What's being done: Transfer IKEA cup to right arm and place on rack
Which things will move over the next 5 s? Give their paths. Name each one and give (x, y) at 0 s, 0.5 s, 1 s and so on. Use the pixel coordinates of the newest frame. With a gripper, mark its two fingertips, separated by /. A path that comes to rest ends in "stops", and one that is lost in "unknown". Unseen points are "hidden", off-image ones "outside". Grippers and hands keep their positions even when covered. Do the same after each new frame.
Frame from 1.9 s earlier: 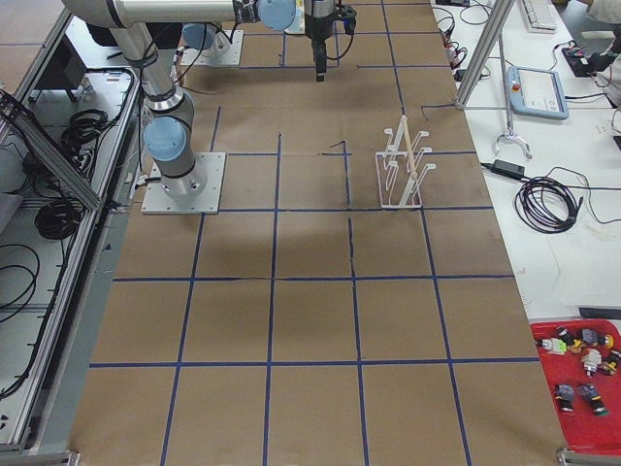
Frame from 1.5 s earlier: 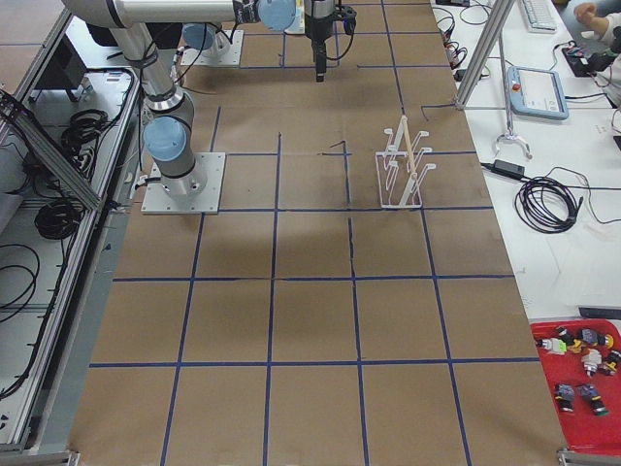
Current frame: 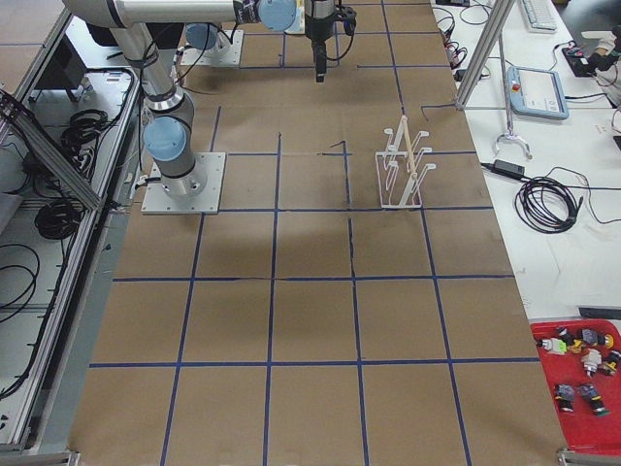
robot's left gripper: outside outside outside outside/(322, 6) (325, 8)/(324, 18) (326, 12)/(325, 21) (325, 16)/(325, 20) (327, 13)/(327, 13) outside outside outside
robot's right gripper: (318, 63)/(320, 82) (317, 63)/(320, 82) (317, 63)/(320, 82) (318, 63)/(320, 82) (317, 63)/(320, 82) (317, 64)/(320, 82) (317, 64)/(320, 82) (317, 64)/(320, 82) (321, 61)/(323, 80) (349, 56)/(347, 79) (360, 41)/(350, 68)

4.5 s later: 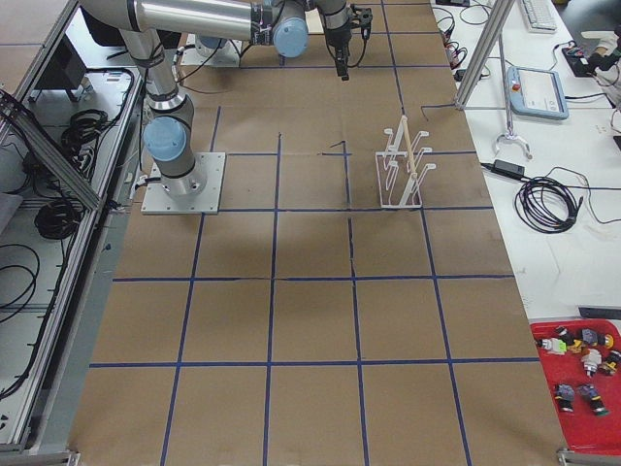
white cup: hidden hidden hidden (369, 10) (368, 18) (367, 27) (365, 36) stops
robot's left gripper: outside outside outside (361, 6)/(360, 6) (359, 16)/(359, 16) (356, 28)/(355, 28) (354, 31)/(353, 32) (354, 31)/(353, 31) (353, 31)/(353, 31) (355, 29)/(354, 29) (360, 26)/(352, 27)
robot's right gripper: (347, 57)/(346, 79) (360, 42)/(350, 68) (357, 32)/(344, 58) (359, 28)/(345, 51) (363, 37)/(348, 58) (371, 30)/(356, 51) (375, 28)/(360, 50) (375, 29)/(360, 50) (374, 31)/(363, 46) stops

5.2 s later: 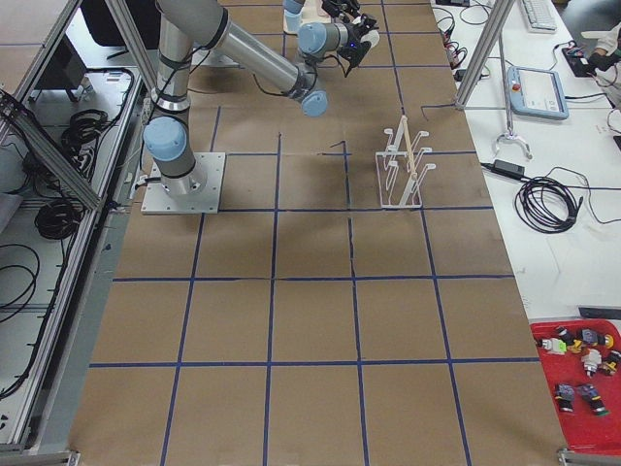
white cup: (369, 38) (386, 47) (402, 59) (415, 80) (428, 102) (433, 115) (431, 121) (428, 128) (424, 136) (420, 144) (420, 144)
robot's left gripper: (362, 21)/(353, 23) outside/(355, 0) outside (375, 9)/(372, 12) (365, 7)/(366, 16) outside outside outside outside outside (290, 3)/(290, 14)
robot's right gripper: (377, 28)/(367, 44) (391, 36)/(381, 53) (407, 50)/(408, 71) (431, 79)/(437, 95) (439, 95)/(445, 110) (438, 107)/(445, 121) (436, 113)/(442, 127) (433, 117)/(439, 131) (429, 114)/(437, 134) (432, 102)/(441, 122) (430, 72)/(441, 91)

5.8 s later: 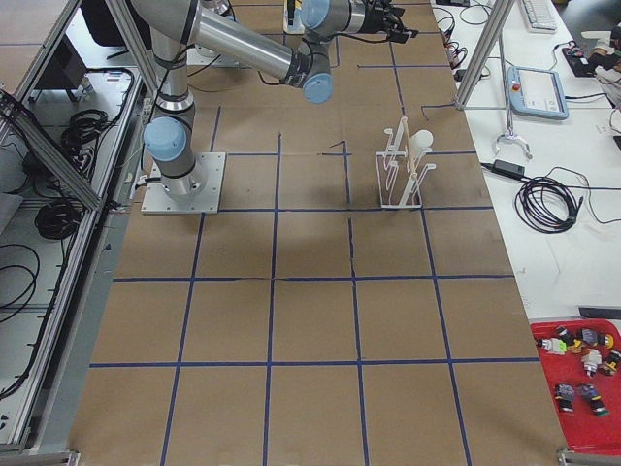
light blue cup: (293, 18) hidden hidden hidden hidden hidden hidden hidden hidden hidden (376, 12)
robot's left gripper: (293, 14)/(293, 24) (294, 16)/(294, 24) (296, 19)/(296, 19) (312, 1)/(312, 1) outside outside outside outside outside outside (370, 10)/(369, 11)
robot's right gripper: (405, 15)/(417, 34) outside/(401, 26) outside/(390, 19) outside/(387, 16) outside/(386, 16) outside/(387, 17) outside/(386, 17) outside/(385, 19) outside/(386, 21) (396, 0)/(385, 29) (389, 13)/(377, 40)

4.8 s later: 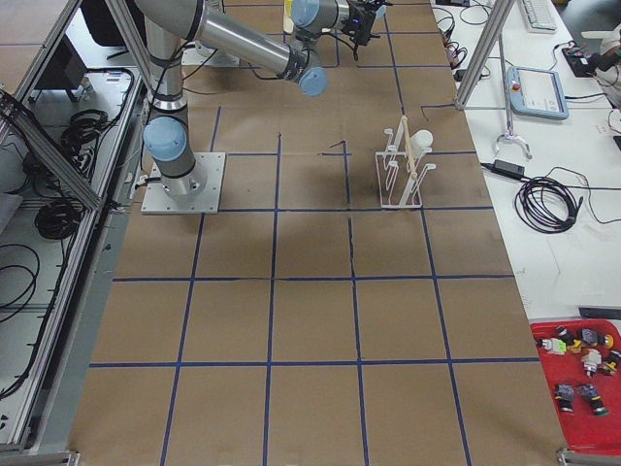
light blue cup: (377, 8) (374, 17) (371, 27) (368, 32) (366, 30) (366, 32) (366, 36) stops
robot's left gripper: (365, 3)/(365, 3) (373, 15)/(372, 15) (365, 25)/(364, 25) (358, 28)/(357, 28) (357, 29)/(357, 29) stops
robot's right gripper: (392, 8)/(380, 36) (389, 15)/(376, 40) (388, 22)/(373, 45) (384, 31)/(368, 53) (380, 39)/(364, 59) (380, 37)/(363, 57) (379, 33)/(362, 53) stops

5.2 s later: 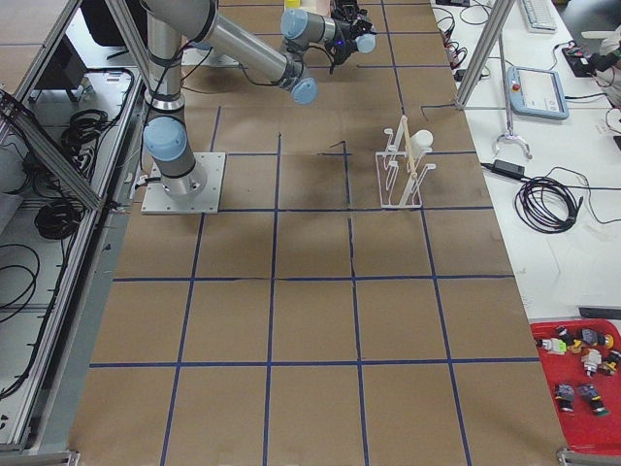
light blue cup: (365, 41) (365, 40) (366, 40) (368, 41) (371, 44) (388, 62) (407, 83) (424, 103) (431, 125) (438, 146) (441, 156)
robot's left gripper: (356, 33)/(355, 33) (357, 32)/(356, 32) (361, 30)/(353, 30) (369, 20)/(350, 19) outside outside outside outside outside outside outside
robot's right gripper: (376, 33)/(363, 49) (377, 32)/(365, 47) (377, 32)/(365, 47) (377, 32)/(365, 46) (381, 35)/(370, 50) (399, 49)/(391, 70) (413, 66)/(414, 87) (435, 97)/(437, 115) (451, 132)/(455, 149) (452, 145)/(455, 162) (445, 150)/(448, 167)

